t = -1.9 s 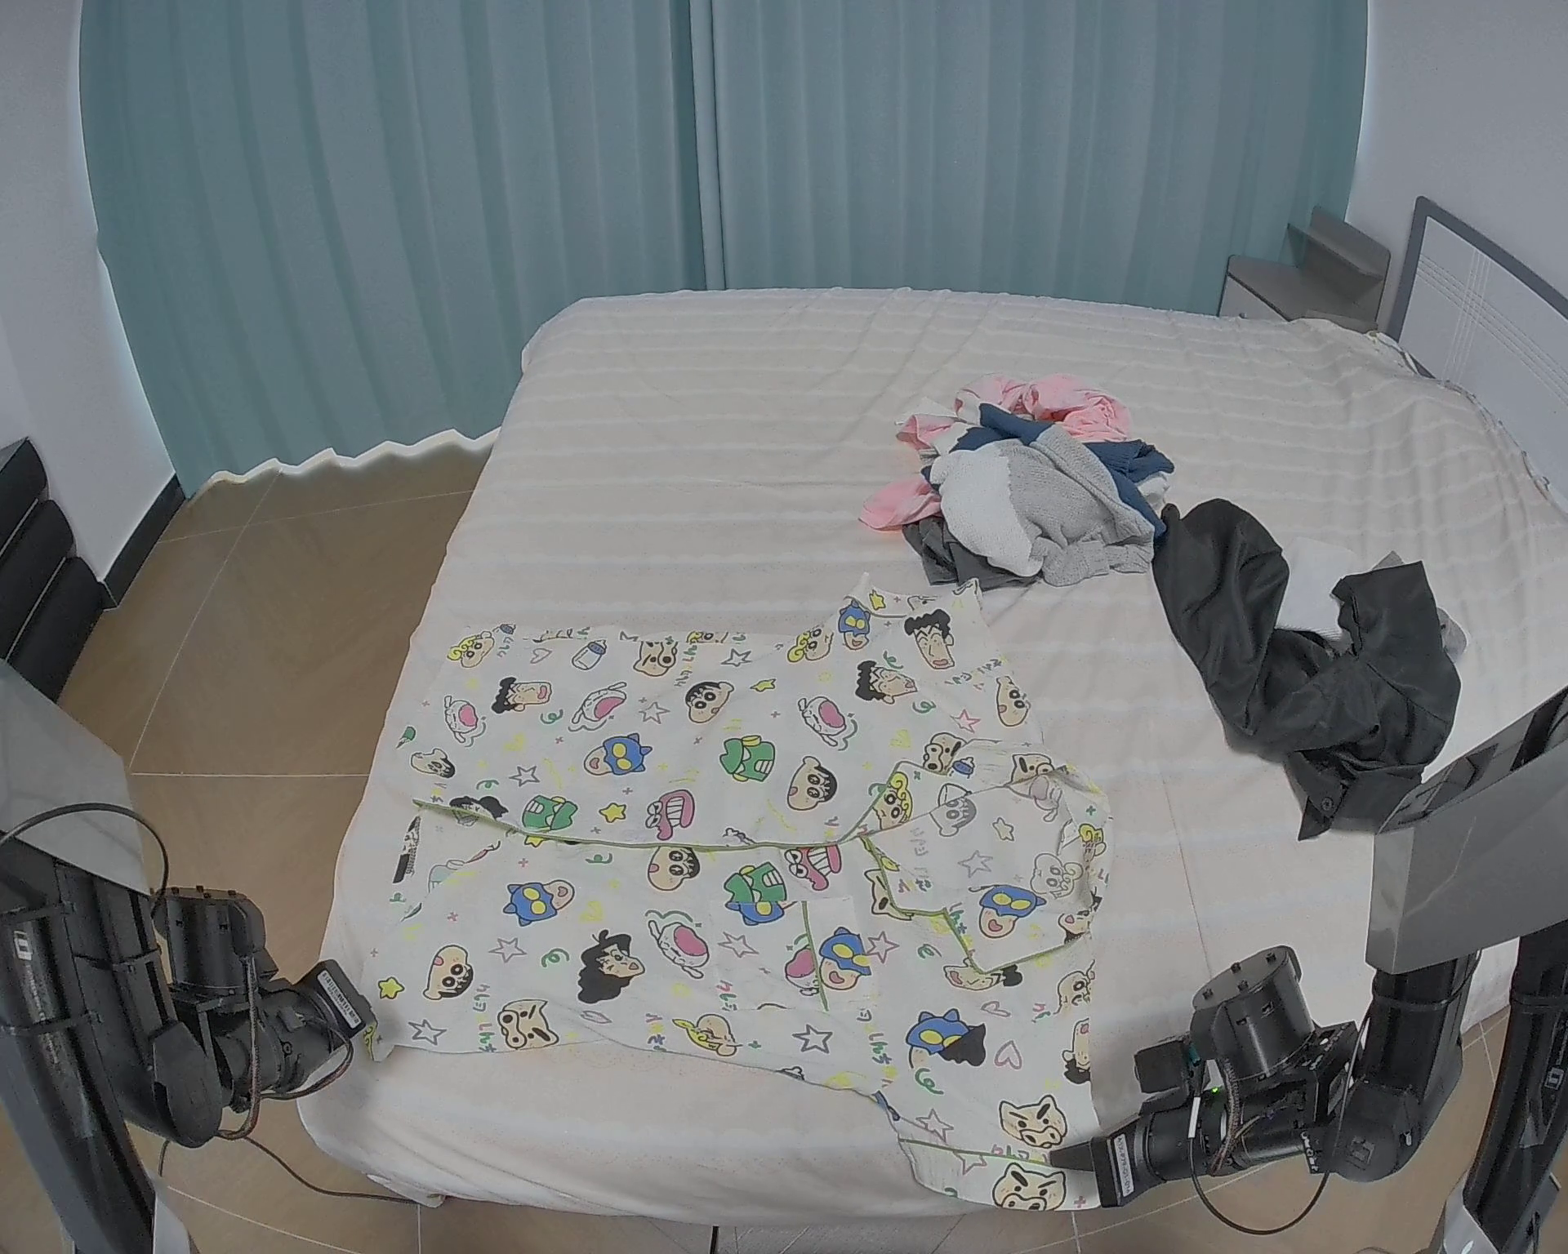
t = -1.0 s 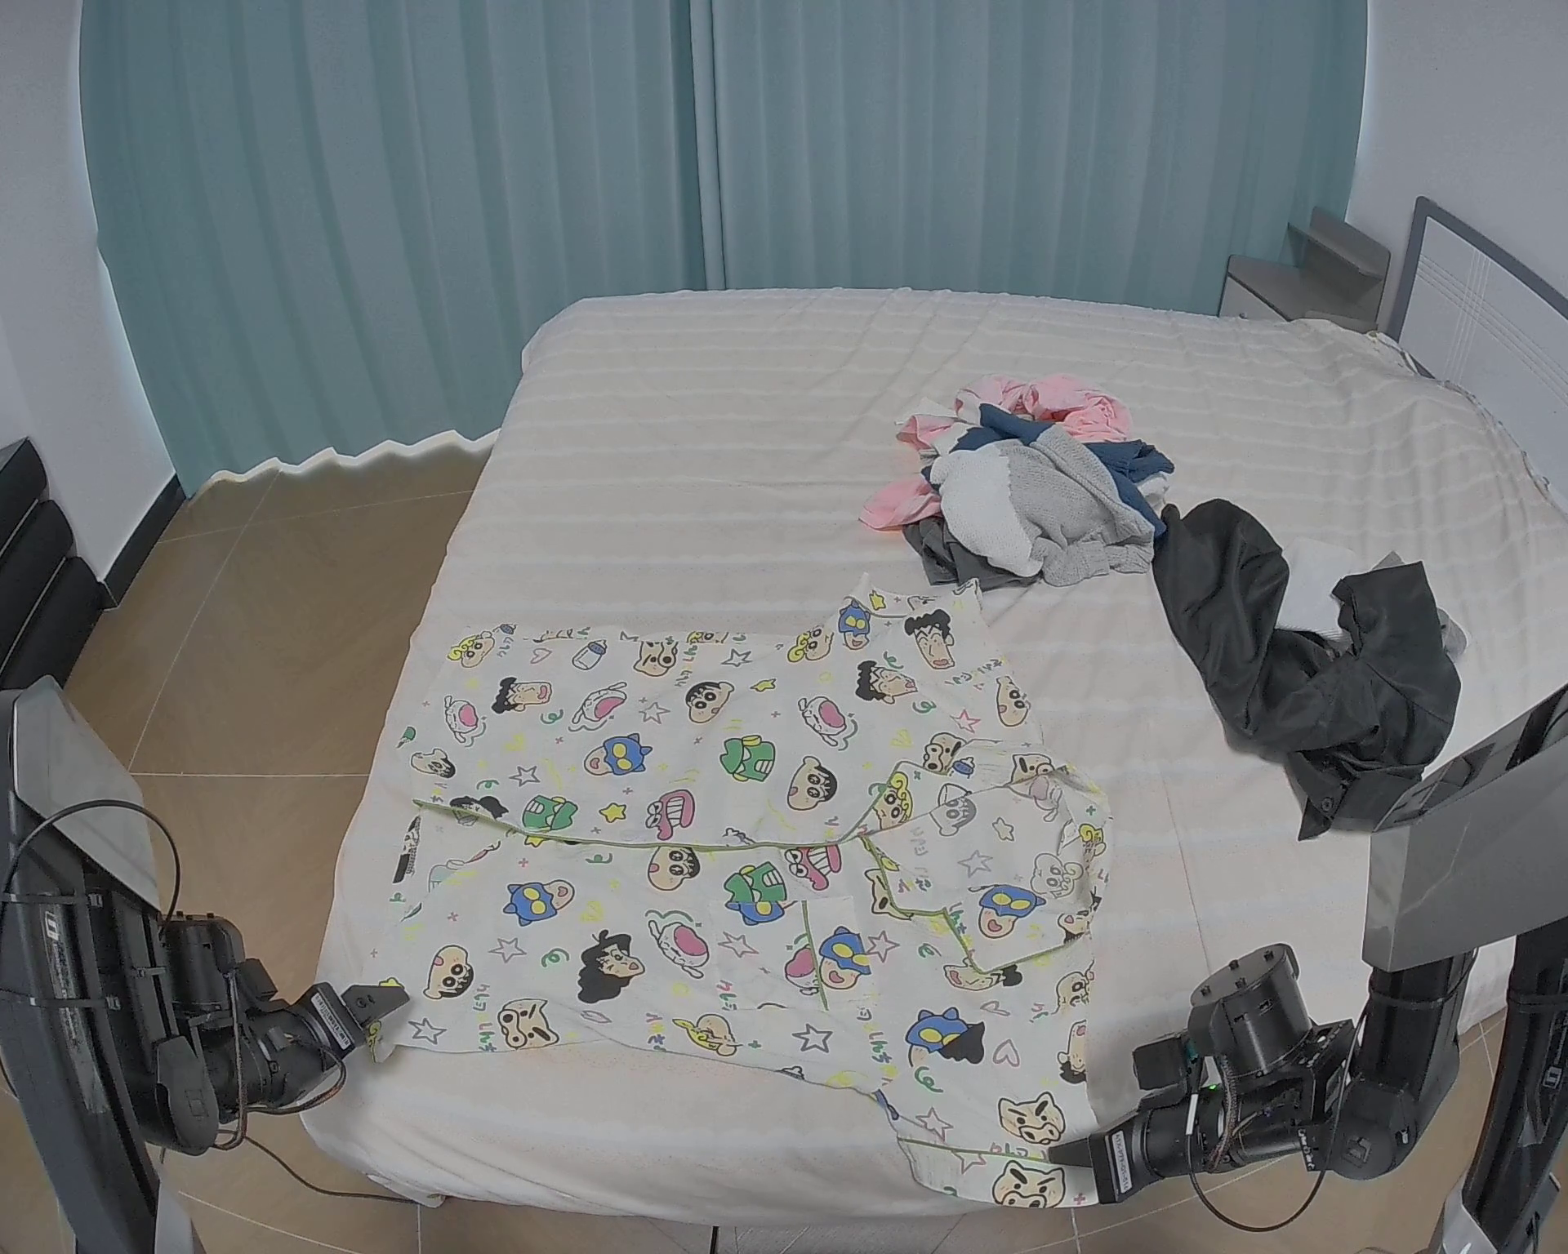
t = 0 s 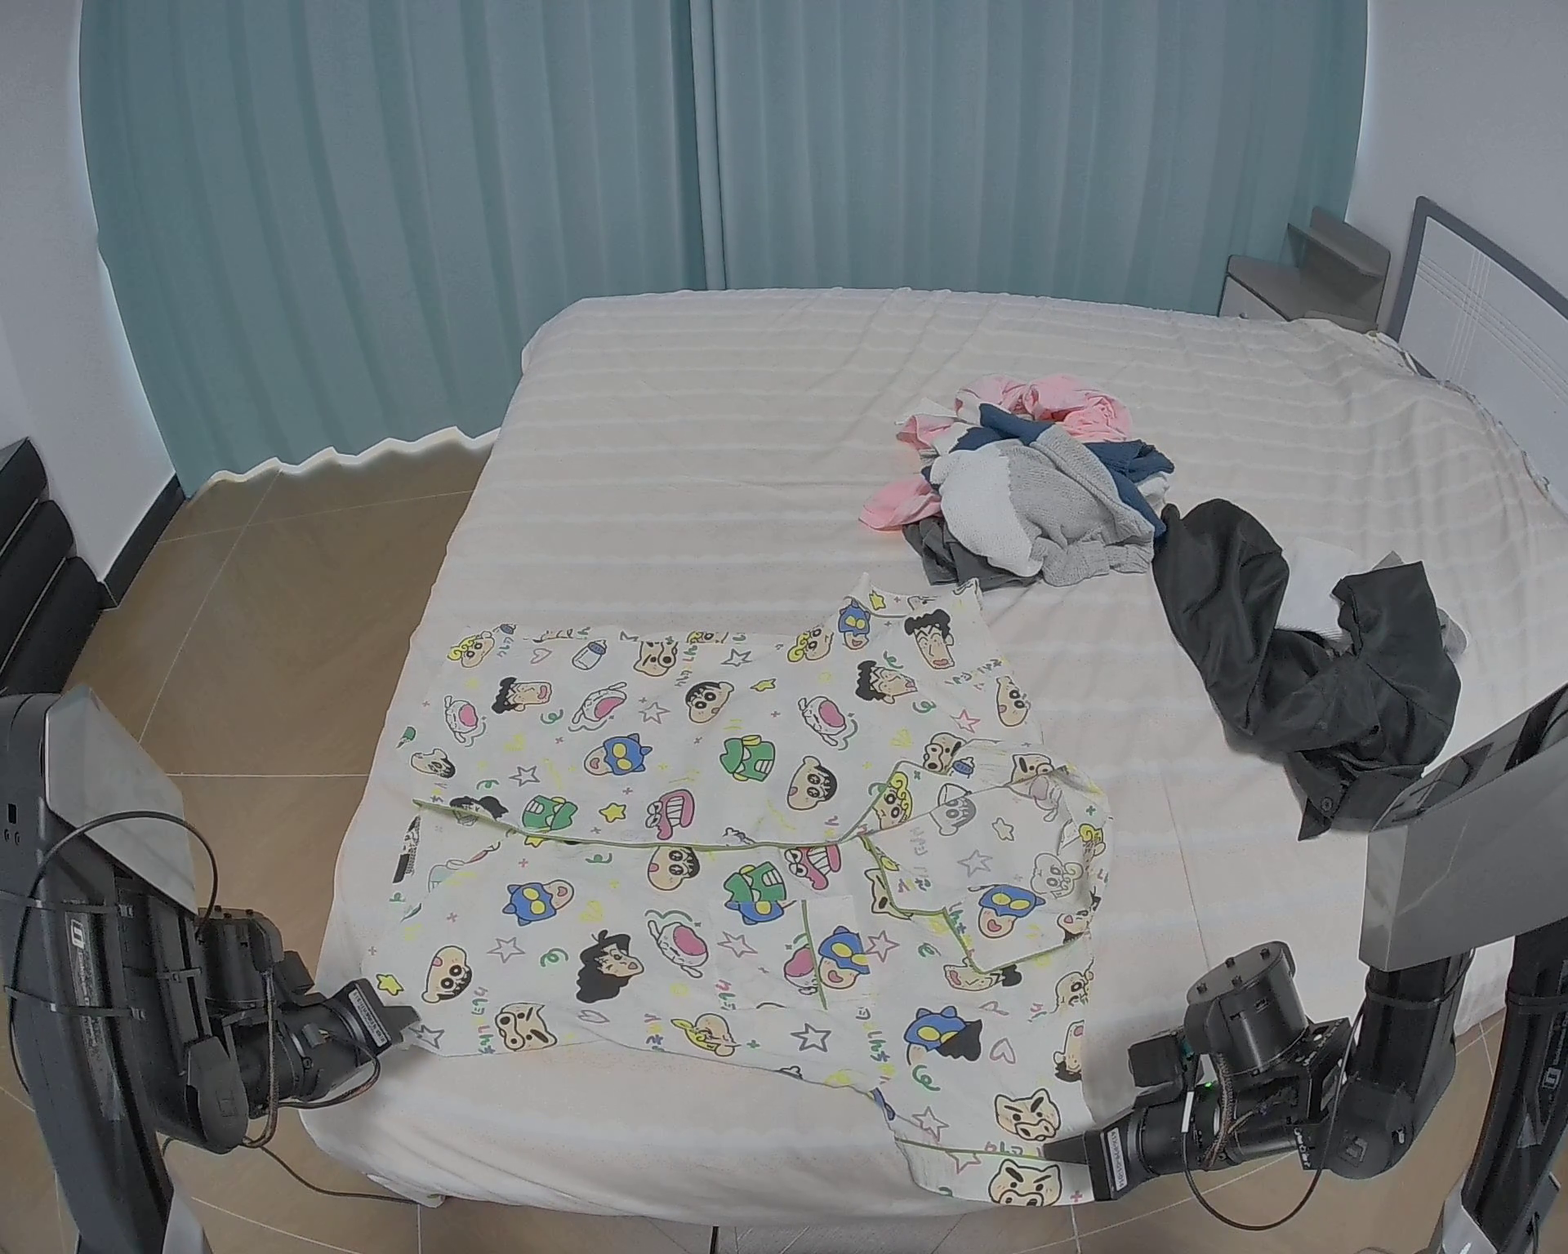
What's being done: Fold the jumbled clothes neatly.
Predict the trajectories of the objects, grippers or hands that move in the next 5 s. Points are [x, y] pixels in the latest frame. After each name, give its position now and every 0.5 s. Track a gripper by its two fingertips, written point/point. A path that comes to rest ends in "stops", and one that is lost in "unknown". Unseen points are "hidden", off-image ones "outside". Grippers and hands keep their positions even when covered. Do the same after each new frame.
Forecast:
white cartoon-print pajama shirt: [752, 857] [752, 860] [752, 883] [752, 898] [749, 879] [746, 845] [745, 821] stops
robot's left gripper: [397, 1020]/[407, 1013] [398, 1037]/[401, 1035] [397, 1072]/[400, 1070] [393, 1103]/[397, 1101] [382, 1000]/[385, 998] [386, 901]/[389, 898] [392, 833]/[394, 830] [401, 835]/[403, 832] [407, 827]/[420, 809] [369, 839]/[423, 763] [386, 894]/[457, 843]
robot's right gripper: [1047, 1140]/[1051, 1138] [1056, 1146]/[1059, 1145] [1070, 1171]/[1073, 1168] [1072, 1185]/[1075, 1183] [1055, 1081]/[1058, 1080] [1029, 936]/[1032, 936] [1029, 874]/[1033, 875] [1025, 865]/[1028, 865] [1030, 852]/[1033, 853] [1033, 850]/[1036, 851] [1051, 822]/[1054, 823]

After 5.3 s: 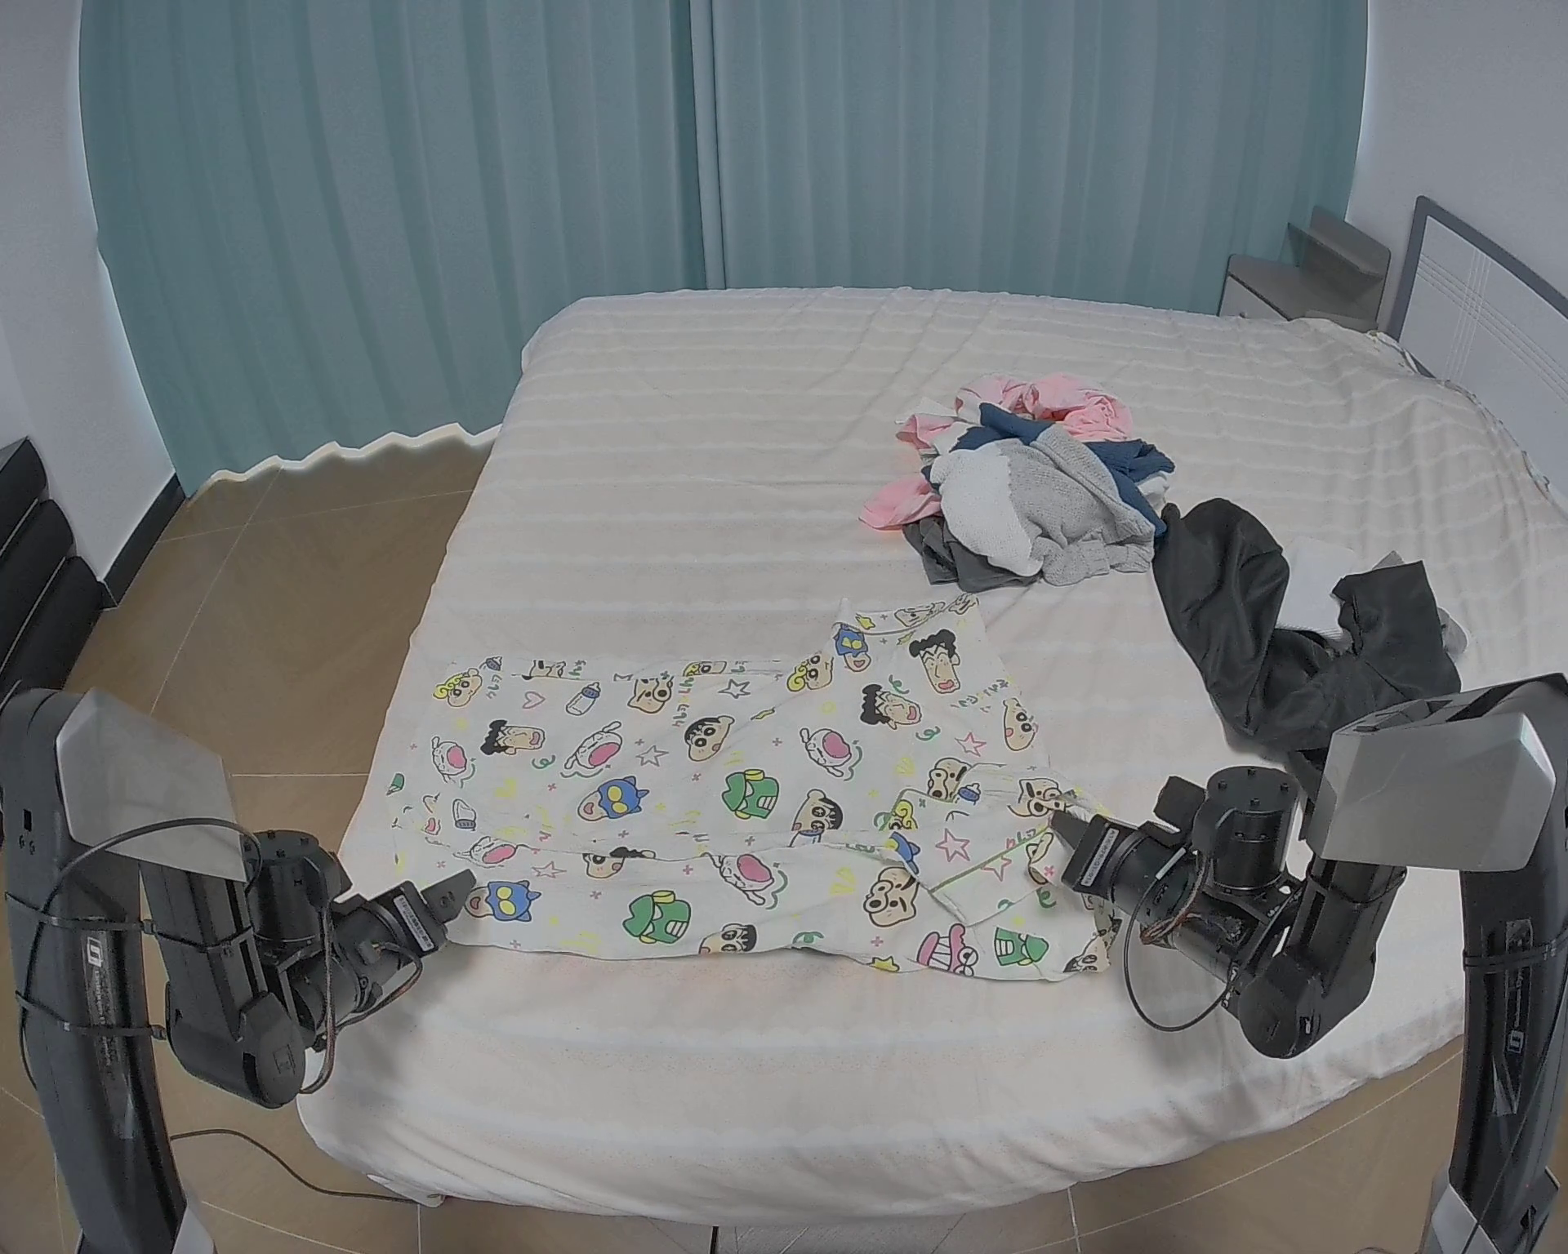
robot's left gripper: [383, 912]/[460, 873] [386, 957]/[467, 922] [387, 967]/[468, 932] stops
robot's right gripper: [1058, 805]/[1062, 807] [1048, 826]/[1051, 827] [1029, 864]/[1033, 864] [1012, 871]/[1080, 887] [1004, 789]/[1092, 817] [896, 936]/[990, 963] [903, 888]/[985, 934] [897, 867]/[975, 921] [888, 869]/[966, 925] [891, 866]/[968, 922] [903, 852]/[974, 913]

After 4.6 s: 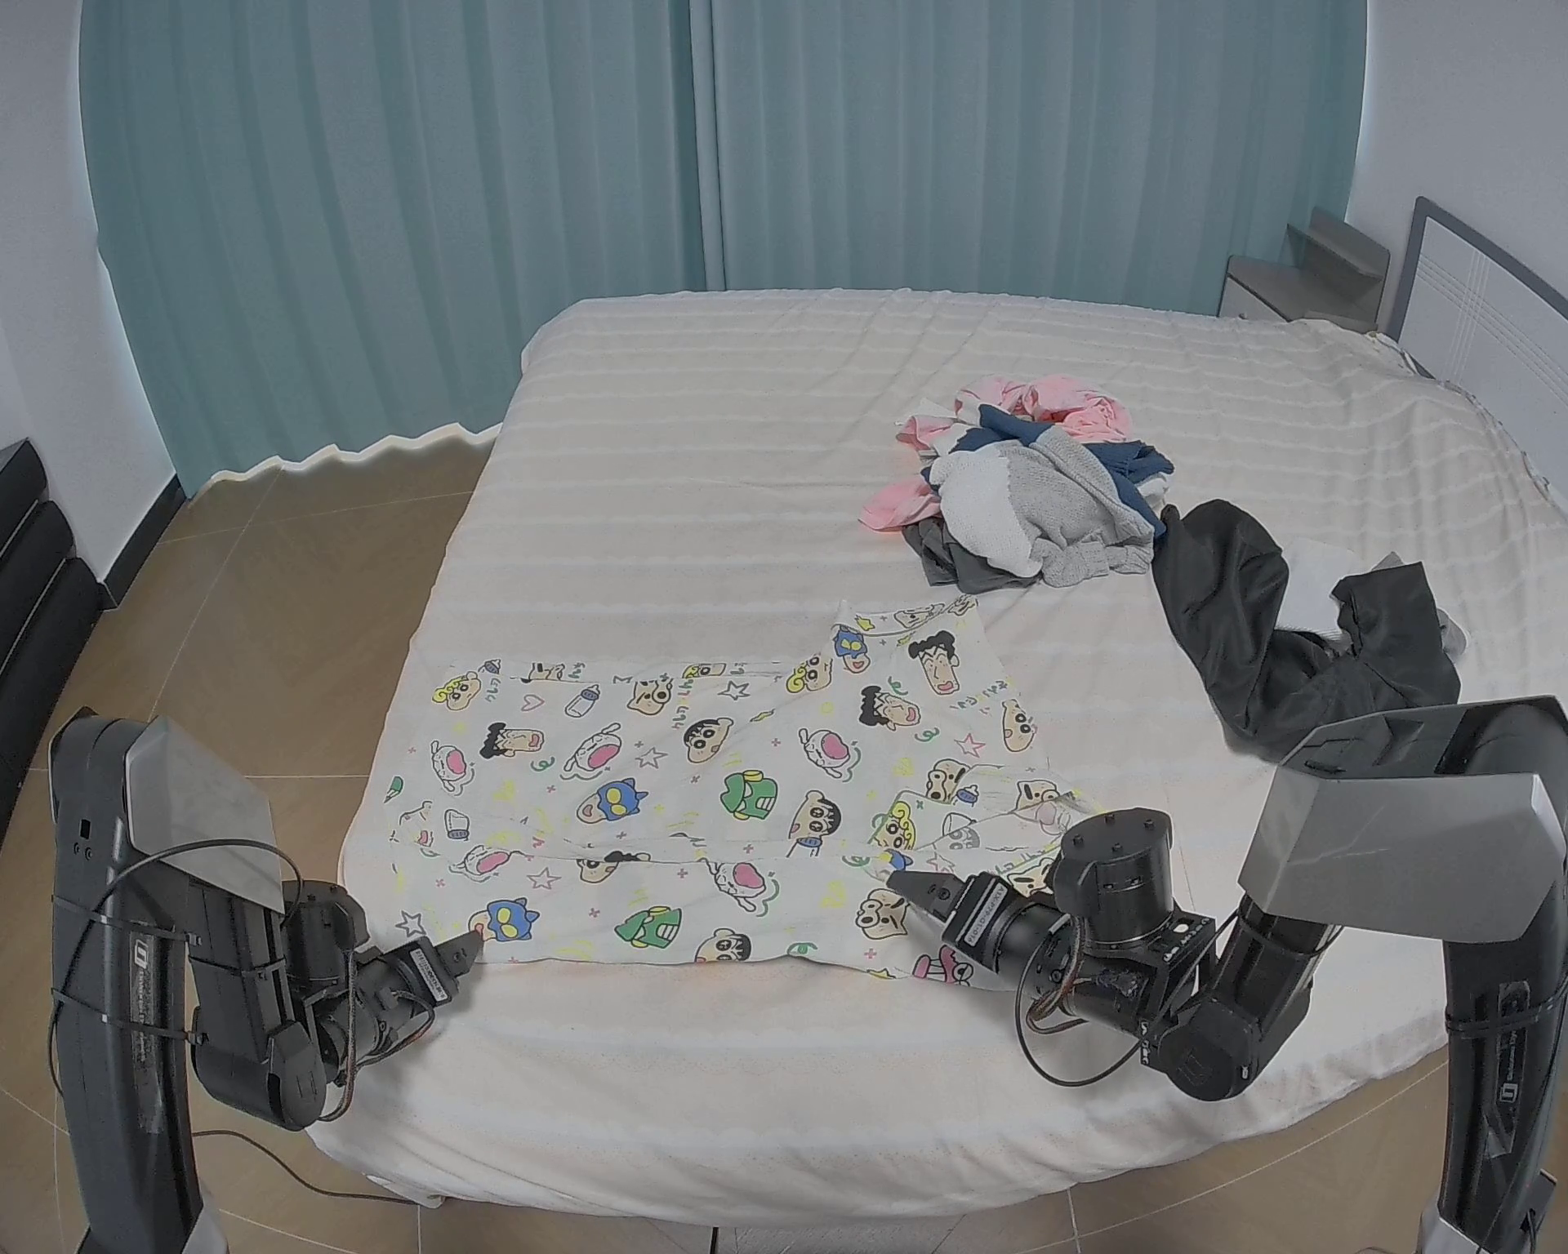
robot's right gripper: [895, 866]/[971, 922] [906, 857]/[971, 913] [933, 892]/[937, 895] [899, 902]/[903, 904] [896, 885]/[900, 887] [897, 925]/[902, 927] [895, 909]/[900, 912] [873, 942]/[912, 961] [884, 911]/[978, 960] [928, 864]/[1013, 920] [929, 842]/[1008, 904]

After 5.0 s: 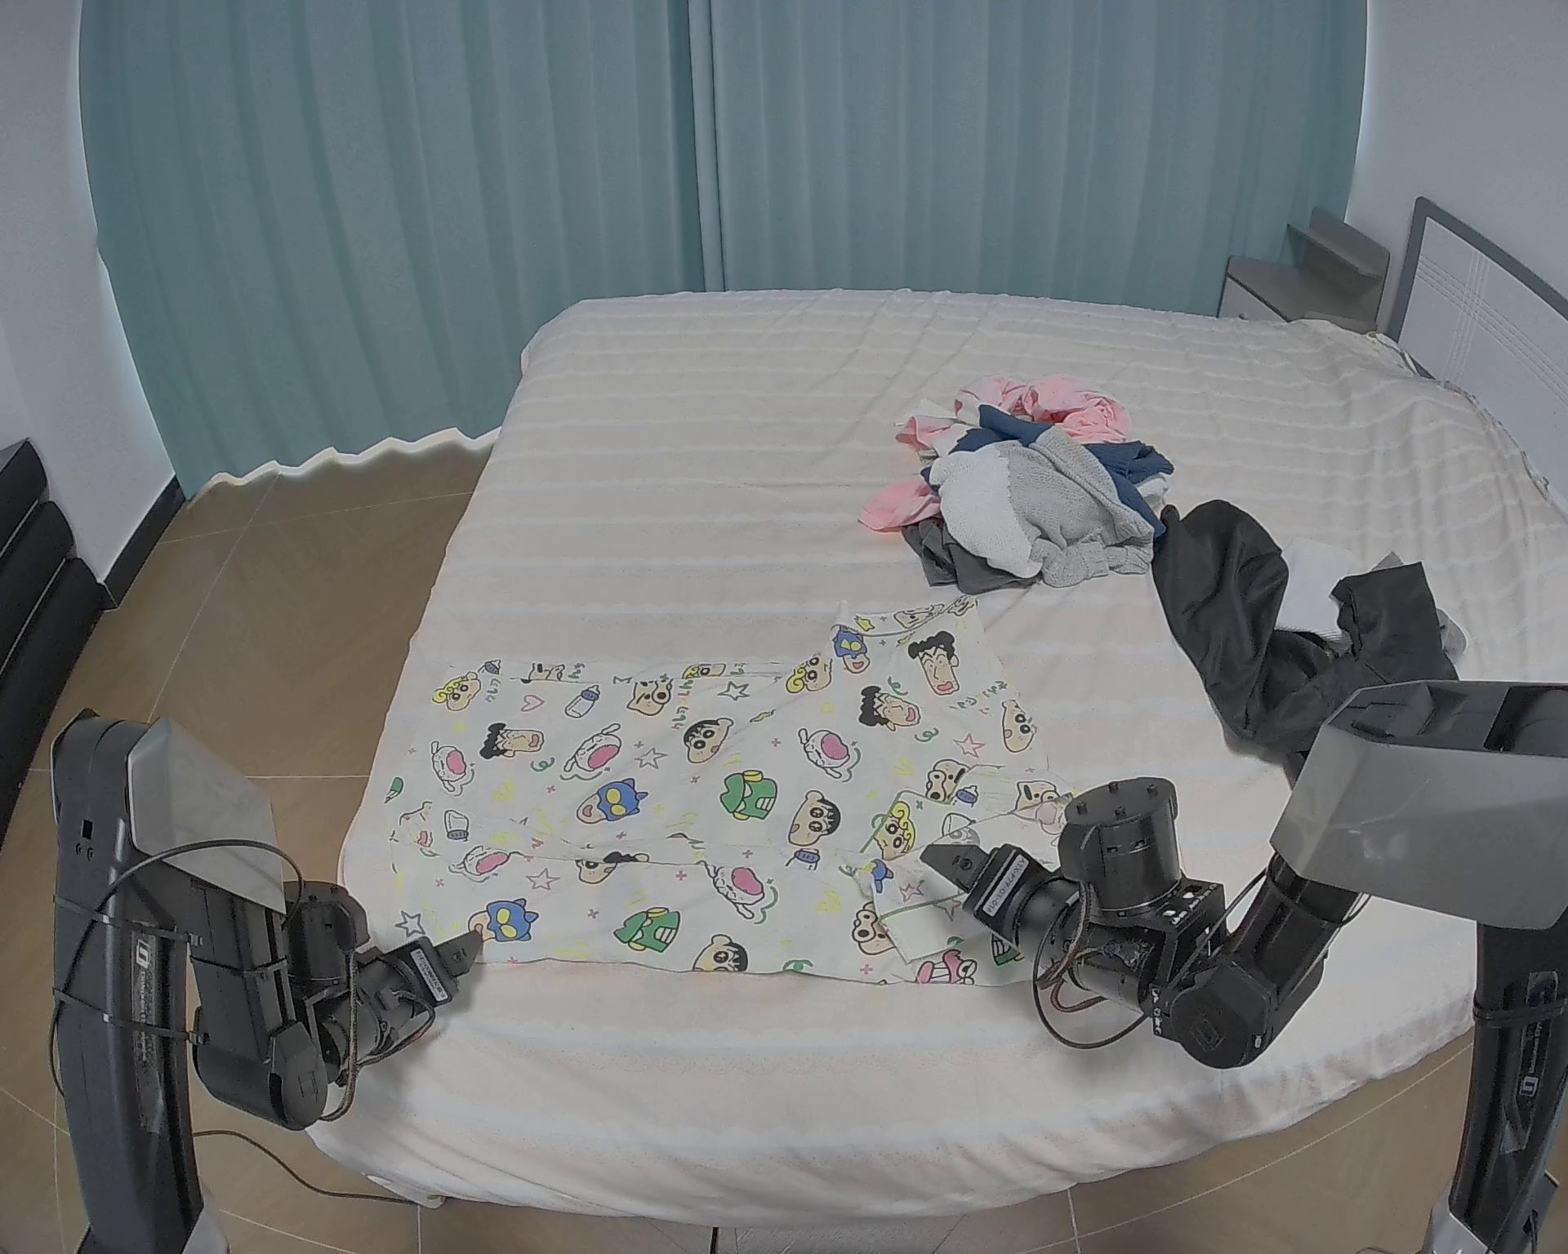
robot's left gripper: [384, 980]/[464, 945] [384, 980]/[463, 945] [383, 980]/[463, 945] [381, 977]/[461, 942] [382, 977]/[460, 941] [382, 977]/[460, 941] [381, 977]/[460, 941] [381, 977]/[460, 941] [380, 976]/[458, 940] [360, 941]/[429, 891] [335, 889]/[399, 827]
robot's right gripper: [929, 842]/[1008, 904] [925, 852]/[997, 910] [958, 895]/[962, 898] [951, 920]/[956, 922] [968, 953]/[972, 955] [937, 946]/[941, 948] [925, 966]/[963, 985] [916, 917]/[1016, 968] [930, 870]/[1016, 936] [962, 861]/[1045, 922] [975, 805]/[1051, 878]

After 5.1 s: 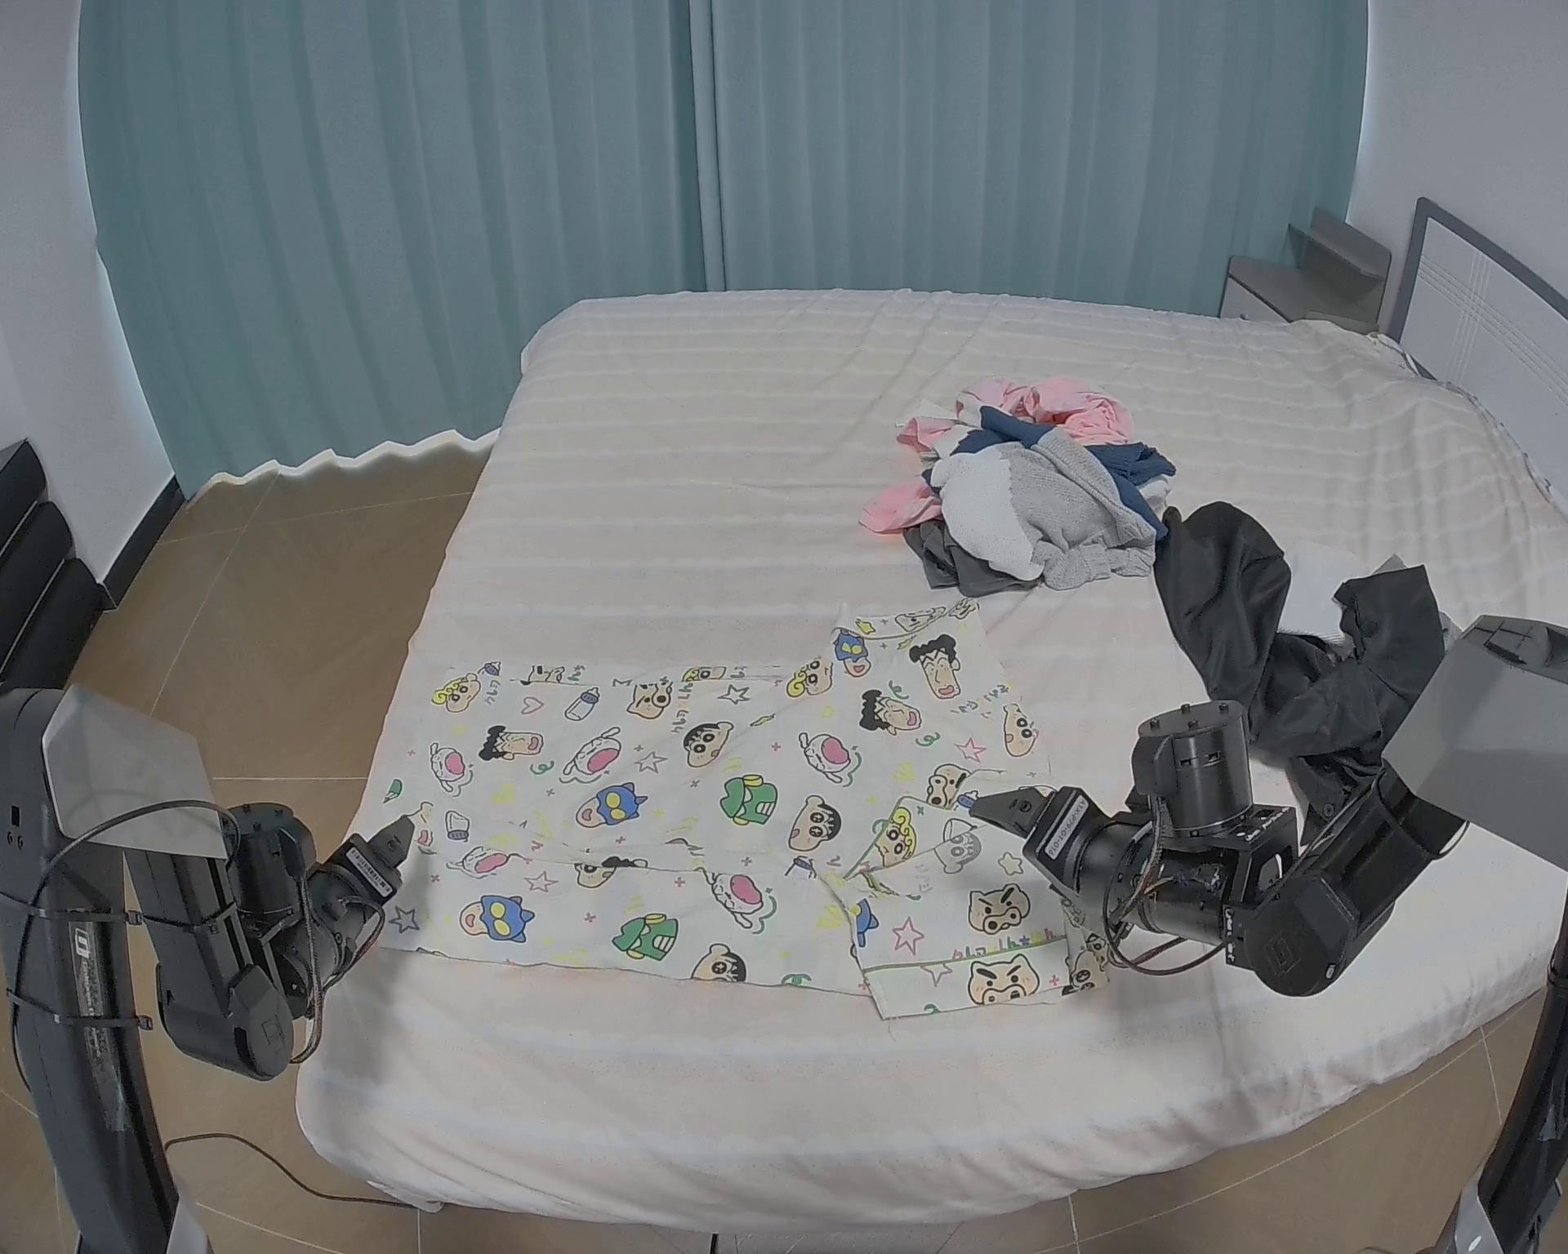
white cartoon-print pajama shirt: [742, 820] [746, 897] [748, 957] stops
robot's left gripper: [334, 885]/[397, 823] [332, 876]/[395, 814] [332, 855]/[399, 798] [363, 862]/[434, 816] [374, 812]/[439, 764] [389, 822]/[452, 776] [381, 809]/[443, 762] [392, 819]/[453, 774] [427, 810]/[429, 808] [405, 802]/[408, 800] [399, 804]/[402, 801]
robot's right gripper: [976, 796]/[1052, 869] [982, 791]/[1058, 860] [973, 811]/[1052, 876] [960, 835]/[1042, 896] [939, 864]/[1025, 920] [943, 855]/[1029, 908] [944, 841]/[1030, 896] [942, 835]/[1029, 888] [990, 786]/[1077, 827] [981, 714]/[1064, 743] [925, 712]/[1011, 729]

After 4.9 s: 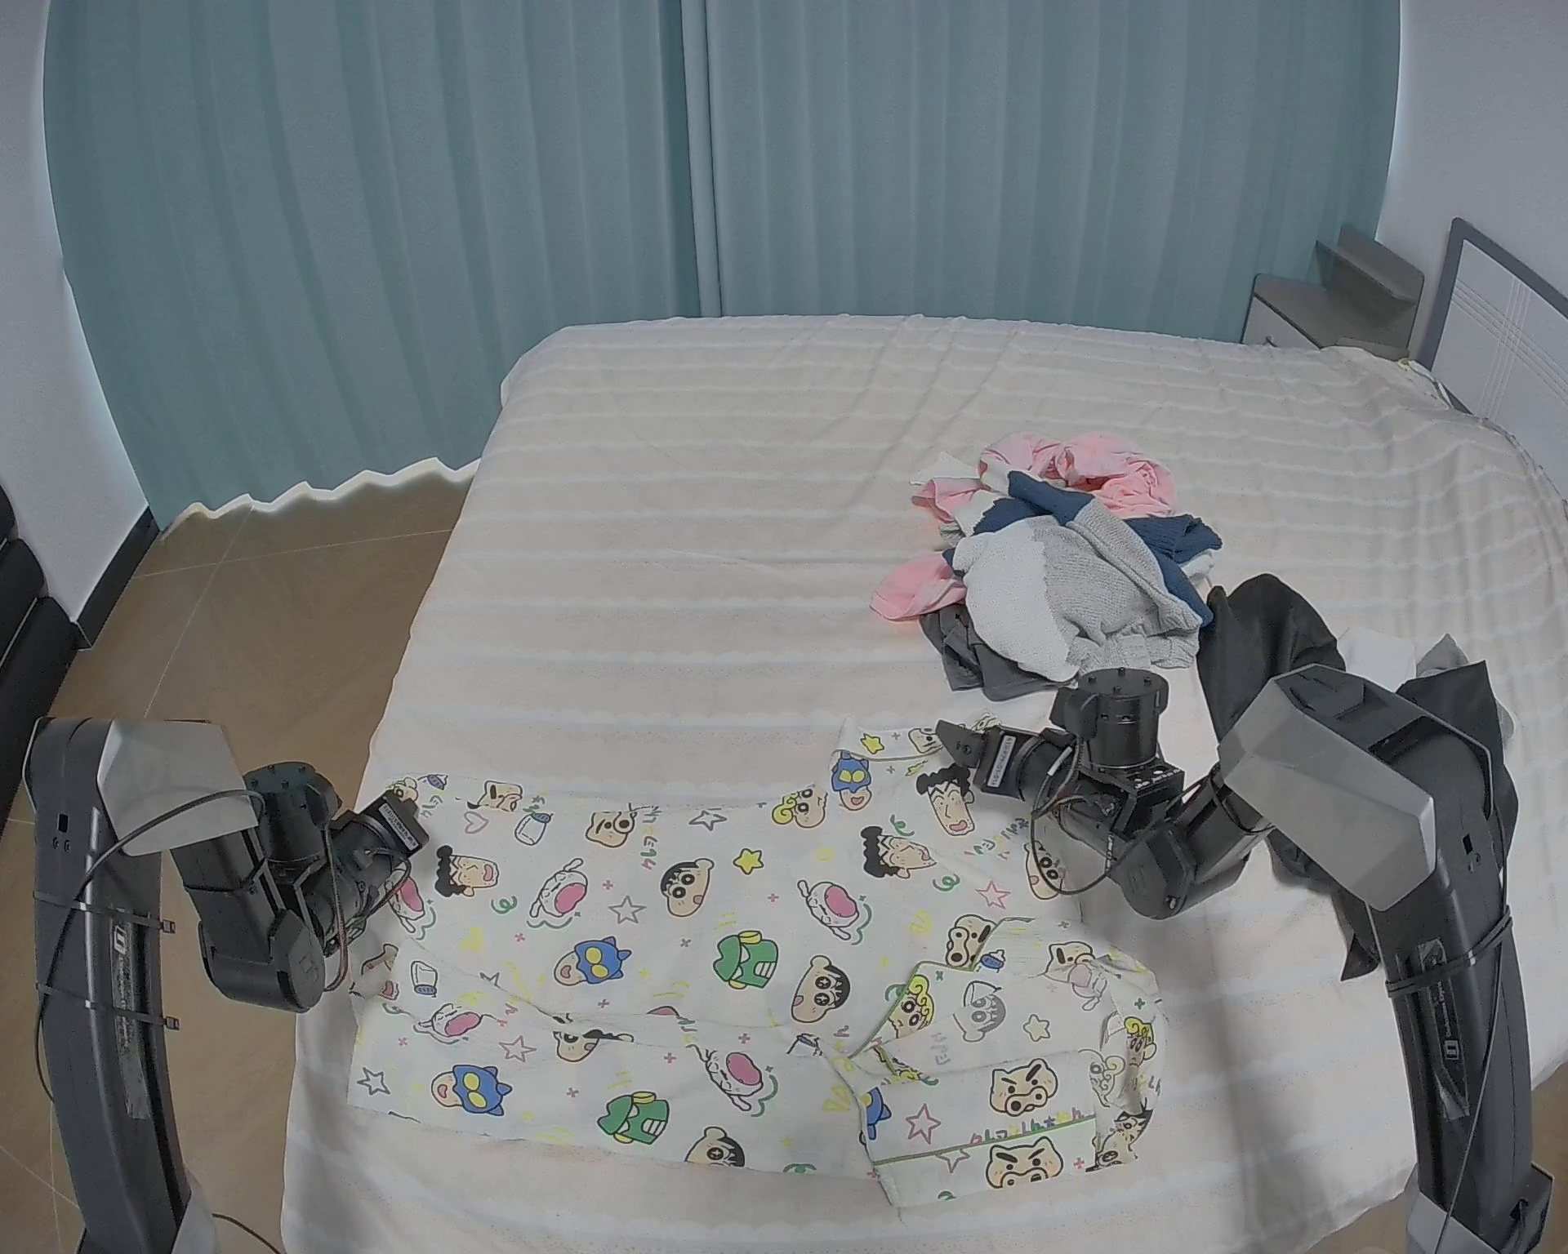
white cartoon-print pajama shirt: [747, 965] [747, 965] [747, 950] [747, 948] [747, 954] [748, 985] [753, 1017] [757, 1034] [757, 1038] [755, 1041] [742, 1041]
robot's left gripper: [400, 803]/[403, 801] [397, 804]/[400, 802] [390, 776]/[392, 774] [384, 771]/[386, 769] [387, 757]/[391, 755] [371, 797]/[375, 795] [368, 889]/[371, 888] [384, 957]/[387, 956] [391, 999]/[394, 998] [390, 1015]/[408, 1011] [343, 996]/[417, 970]
robot's right gripper: [942, 714]/[1027, 732] [938, 721]/[959, 725] [961, 680]/[965, 681] [980, 669]/[984, 670] [991, 714]/[994, 715] [1007, 769]/[1010, 770] [1028, 871]/[1031, 871] [1024, 953]/[1027, 953] [1035, 974]/[1038, 974] [1035, 962]/[1038, 961] [1009, 937]/[1082, 925]

